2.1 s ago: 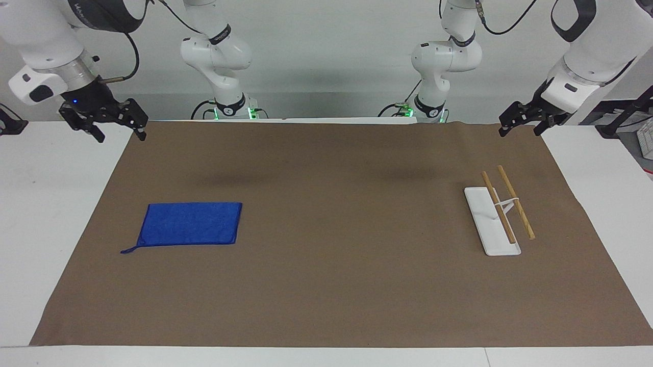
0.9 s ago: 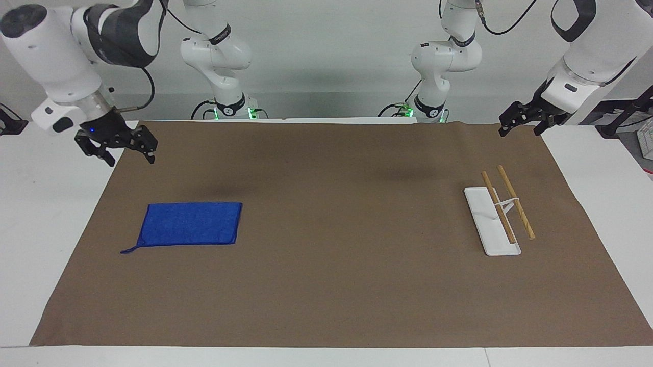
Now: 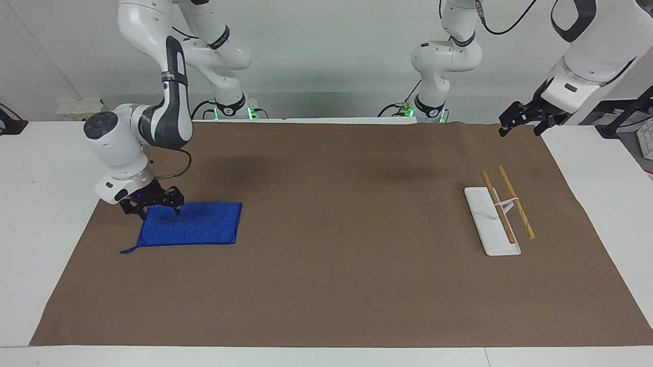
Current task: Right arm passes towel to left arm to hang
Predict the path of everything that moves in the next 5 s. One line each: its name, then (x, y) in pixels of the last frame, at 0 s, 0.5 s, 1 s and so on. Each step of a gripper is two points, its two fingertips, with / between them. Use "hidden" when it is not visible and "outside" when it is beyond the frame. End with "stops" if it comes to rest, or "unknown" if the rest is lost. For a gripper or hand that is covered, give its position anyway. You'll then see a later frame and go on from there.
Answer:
blue towel: (190, 223) (190, 223) (189, 224) (192, 224) (212, 218) (261, 195) (340, 185) (394, 171) (419, 158) stops
robot's left gripper: (503, 134)/(536, 132) (503, 134)/(536, 132) (503, 134)/(536, 132) (503, 134)/(536, 132) (503, 134)/(536, 132) (503, 134)/(536, 132) (496, 153)/(515, 140) (475, 174)/(472, 151) (455, 181)/(441, 156) (444, 178)/(432, 153) (443, 171)/(433, 145)
robot's right gripper: (147, 219)/(178, 214) (155, 224)/(183, 218) (162, 223)/(180, 220) (172, 223)/(174, 222) (195, 207)/(197, 207) (266, 185)/(267, 186) (338, 175)/(339, 176) (391, 157)/(391, 158) (415, 145)/(415, 146) stops

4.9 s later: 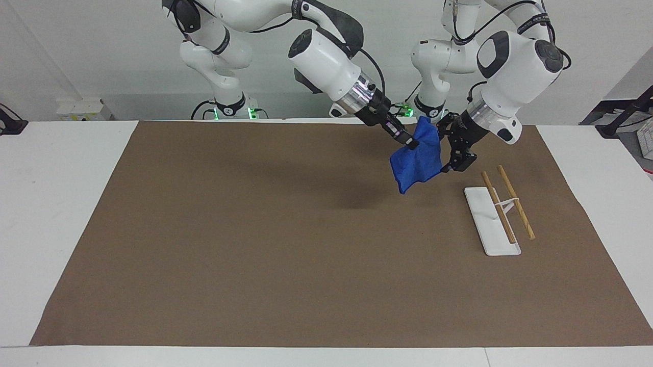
blue towel: (418, 158) (418, 158) (417, 158) (416, 158) (417, 159) (421, 165) (440, 184) (464, 193) (487, 203) (502, 208) (515, 208)
robot's left gripper: (444, 171)/(434, 145) (442, 176)/(430, 152) (442, 177)/(428, 155) (427, 172)/(422, 163) (426, 169)/(426, 168) (427, 170)/(427, 170) (442, 177)/(441, 176) (478, 189)/(478, 189) (498, 202)/(497, 202) (515, 207)/(515, 206) (531, 209)/(531, 209)
robot's right gripper: (415, 146)/(415, 146) (415, 146)/(415, 147) (415, 146)/(415, 147) (415, 146)/(415, 147) (415, 146)/(415, 147) (410, 142)/(417, 151) (388, 153)/(406, 160) (304, 195)/(330, 196) (194, 174)/(227, 178) (131, 148)/(167, 151) (130, 147)/(165, 150)

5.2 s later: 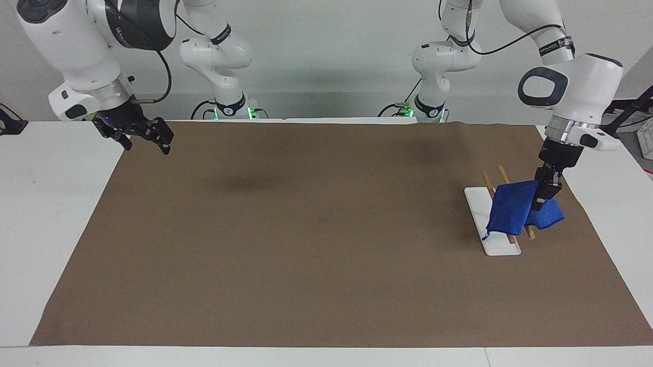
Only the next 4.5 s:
blue towel: (521, 208) (528, 206) (539, 203) (539, 202) (528, 203) (519, 204) (512, 208) (505, 213) stops
robot's left gripper: (536, 209)/(536, 209) (553, 207)/(553, 206) (565, 204)/(565, 204) (573, 200)/(573, 200) (550, 204)/(550, 204) (544, 204)/(543, 204) (539, 203)/(536, 200) (559, 197)/(545, 177) (576, 176)/(578, 155) (529, 139)/(557, 127)

